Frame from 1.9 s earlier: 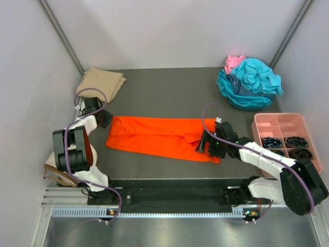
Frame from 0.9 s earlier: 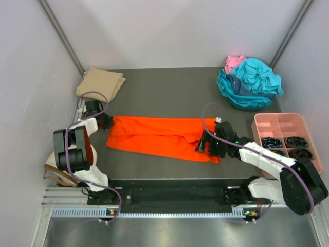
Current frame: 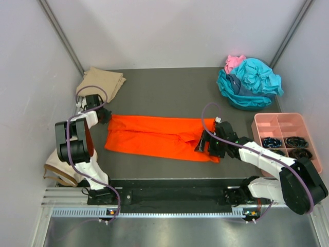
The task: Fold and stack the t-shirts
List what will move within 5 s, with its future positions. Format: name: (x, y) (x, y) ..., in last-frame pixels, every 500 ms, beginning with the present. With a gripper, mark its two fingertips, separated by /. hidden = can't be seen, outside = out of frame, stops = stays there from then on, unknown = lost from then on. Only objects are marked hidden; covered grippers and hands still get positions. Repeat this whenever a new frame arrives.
robot's left gripper: (110, 117)/(110, 117) (108, 117)/(112, 111) (105, 113)/(114, 100) (152, 117)/(165, 110) (174, 129)/(187, 126) (176, 138)/(189, 134) (180, 140)/(192, 136) (181, 142)/(194, 138) (183, 141)/(195, 137) stops
robot's right gripper: (196, 150)/(209, 154) (196, 150)/(209, 154) (196, 150)/(210, 154) (197, 138)/(212, 141) (202, 135)/(218, 138) (203, 137)/(219, 141) (204, 138)/(220, 142) (205, 139)/(221, 143) stops

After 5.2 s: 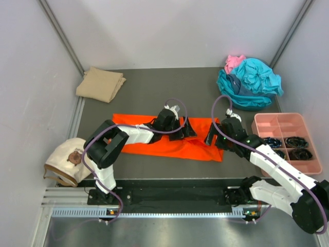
robot's left gripper: (184, 138)/(197, 135) (184, 138)/(197, 135) (186, 137)/(196, 134) (186, 135)/(197, 132) (186, 132)/(197, 129) (186, 132)/(196, 129) (187, 132)/(194, 130) (182, 135)/(190, 132) (172, 130)/(181, 128) (157, 122)/(167, 117) (147, 117)/(156, 112)
robot's right gripper: (205, 141)/(221, 145) (205, 141)/(221, 145) (205, 141)/(221, 145) (204, 141)/(220, 145) (203, 141)/(219, 145) (203, 142)/(219, 146) (203, 142)/(219, 146) (203, 142)/(219, 146) (202, 141)/(217, 145) (196, 129)/(212, 131) (196, 114)/(211, 117)

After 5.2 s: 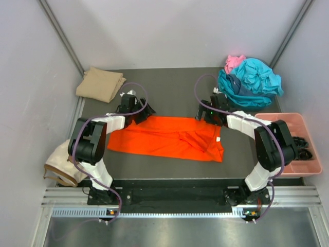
robot's left gripper: (147, 118)/(155, 112) (145, 117)/(154, 111) (147, 112)/(156, 107) (180, 105)/(190, 107) (193, 114)/(203, 119) (206, 118)/(215, 127) (203, 114)/(211, 123) (204, 116)/(207, 121) (205, 121)/(208, 126) (207, 127)/(207, 127) (210, 121)/(210, 121)
robot's right gripper: (196, 118)/(211, 122) (202, 130)/(217, 134) (208, 128)/(224, 132) (220, 119)/(237, 124) (221, 128)/(239, 133) (220, 127)/(238, 133) (219, 127)/(237, 133) (219, 129)/(236, 134) stops

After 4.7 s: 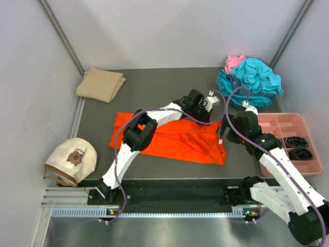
orange t-shirt: (168, 138) (168, 132) (156, 124) (150, 117) (147, 113) (144, 111) (143, 110) (141, 110) (140, 110) (141, 112) (154, 116)
robot's left gripper: (209, 125)/(209, 125) (204, 114)/(204, 114) (174, 91)/(174, 91) (161, 82)/(161, 82) (145, 77)/(145, 77) (136, 76)/(136, 76) (136, 76)/(136, 76) (133, 76)/(133, 76) (131, 77)/(131, 77) (131, 77)/(131, 77) (141, 81)/(141, 81)
robot's right gripper: (218, 131)/(235, 136) (218, 131)/(235, 136) (218, 131)/(235, 137) (217, 132)/(234, 138) (217, 134)/(234, 140) (195, 141)/(209, 145) (163, 140)/(175, 143) (143, 145)/(153, 149) (143, 146)/(147, 148) (150, 149)/(150, 149) (169, 154)/(169, 154)

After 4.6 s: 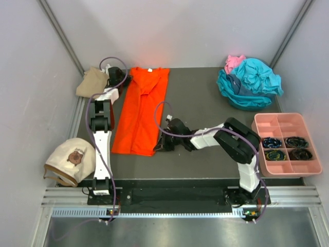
orange t-shirt: (141, 112) (159, 117) (171, 123) (175, 126) stops
robot's left gripper: (131, 78)/(131, 78) (145, 82)/(145, 82) (156, 86)/(156, 86) (155, 88)/(156, 86) (151, 92)/(159, 83) (148, 124)/(158, 115) (150, 150)/(161, 143) (147, 164)/(157, 159) (152, 168)/(158, 166) (156, 169)/(162, 168) (160, 170)/(161, 170)
robot's right gripper: (154, 150)/(154, 150) (173, 154)/(173, 154) (192, 160)/(192, 160) (199, 164)/(199, 164) (194, 162)/(205, 164) (196, 158)/(208, 159) (194, 157)/(205, 158) (195, 159)/(205, 160) (192, 167)/(202, 168) (194, 168)/(203, 170) (200, 171)/(201, 171)

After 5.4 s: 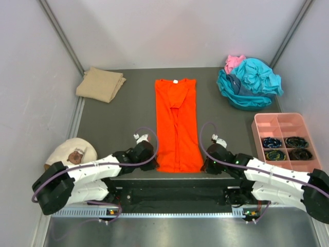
orange t-shirt: (177, 127) (176, 121) (176, 114) (176, 111) (176, 108) (176, 107) (176, 106) stops
robot's left gripper: (158, 166)/(158, 166) (167, 156)/(167, 156) (168, 129)/(168, 129) (168, 116)/(168, 116) (165, 106)/(165, 106) (163, 107)/(163, 107) (160, 106)/(160, 106) (157, 101)/(157, 101) (154, 102)/(164, 98) (143, 100)/(156, 94) (148, 128)/(161, 123)
robot's right gripper: (202, 169)/(202, 169) (191, 154)/(191, 154) (189, 134)/(189, 134) (188, 120)/(188, 120) (189, 108)/(189, 108) (190, 107)/(190, 107) (193, 105)/(193, 105) (195, 103)/(195, 103) (192, 101)/(198, 103) (199, 97)/(209, 99) (199, 127)/(209, 130)

